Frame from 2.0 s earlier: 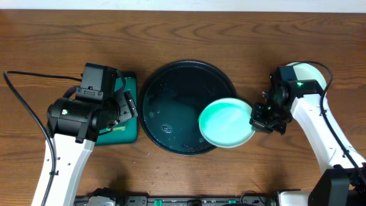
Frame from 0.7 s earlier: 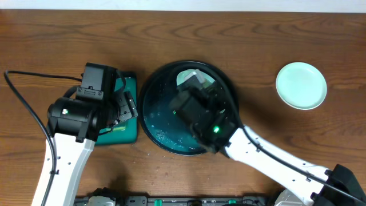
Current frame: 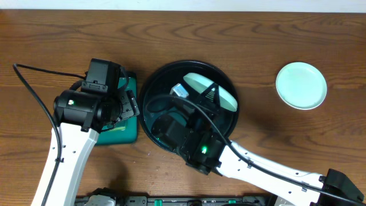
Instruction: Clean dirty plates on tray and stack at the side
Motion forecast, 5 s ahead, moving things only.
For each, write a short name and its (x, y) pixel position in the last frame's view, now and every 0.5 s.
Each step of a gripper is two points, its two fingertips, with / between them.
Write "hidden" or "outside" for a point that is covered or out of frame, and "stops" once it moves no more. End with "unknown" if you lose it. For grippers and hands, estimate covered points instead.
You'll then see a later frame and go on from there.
pale green plate: (210, 92) (210, 92) (206, 96) (205, 100) (232, 86) (285, 79) (309, 85) (302, 85) stops
robot's left gripper: (106, 115)/(131, 106) (106, 116)/(131, 106) (106, 116)/(131, 106) (106, 116)/(131, 107) (106, 116)/(131, 107) (106, 115)/(131, 106) (106, 115)/(131, 106) (106, 115)/(131, 106) (106, 104)/(132, 96) (79, 119)/(108, 110) (55, 144)/(86, 135)
robot's right gripper: (216, 85)/(216, 85) (210, 88)/(210, 88) (212, 88)/(212, 88) (217, 94)/(217, 94) (247, 87)/(247, 87) (312, 96)/(312, 96) (324, 110)/(324, 110) (313, 90)/(317, 105) (290, 78)/(299, 87) (290, 70)/(313, 79) (292, 72)/(316, 82)

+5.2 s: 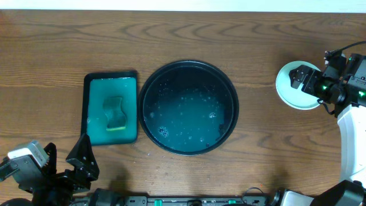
robot's left gripper: (55, 144)/(85, 135) (55, 144)/(85, 135) (59, 157)/(90, 148) (42, 161)/(71, 148) (49, 128)/(74, 120) (60, 114)/(83, 107) (65, 112)/(87, 108) (72, 112)/(94, 107) (89, 122)/(109, 114) stops

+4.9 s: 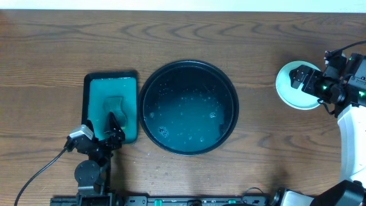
robot's right gripper: (292, 72)/(316, 82) (292, 72)/(316, 82) (291, 68)/(317, 76) (275, 80)/(311, 72) (259, 127)/(291, 119) (253, 122)/(284, 113) (251, 123)/(281, 112) (265, 118)/(297, 115) (273, 115)/(305, 118) stops

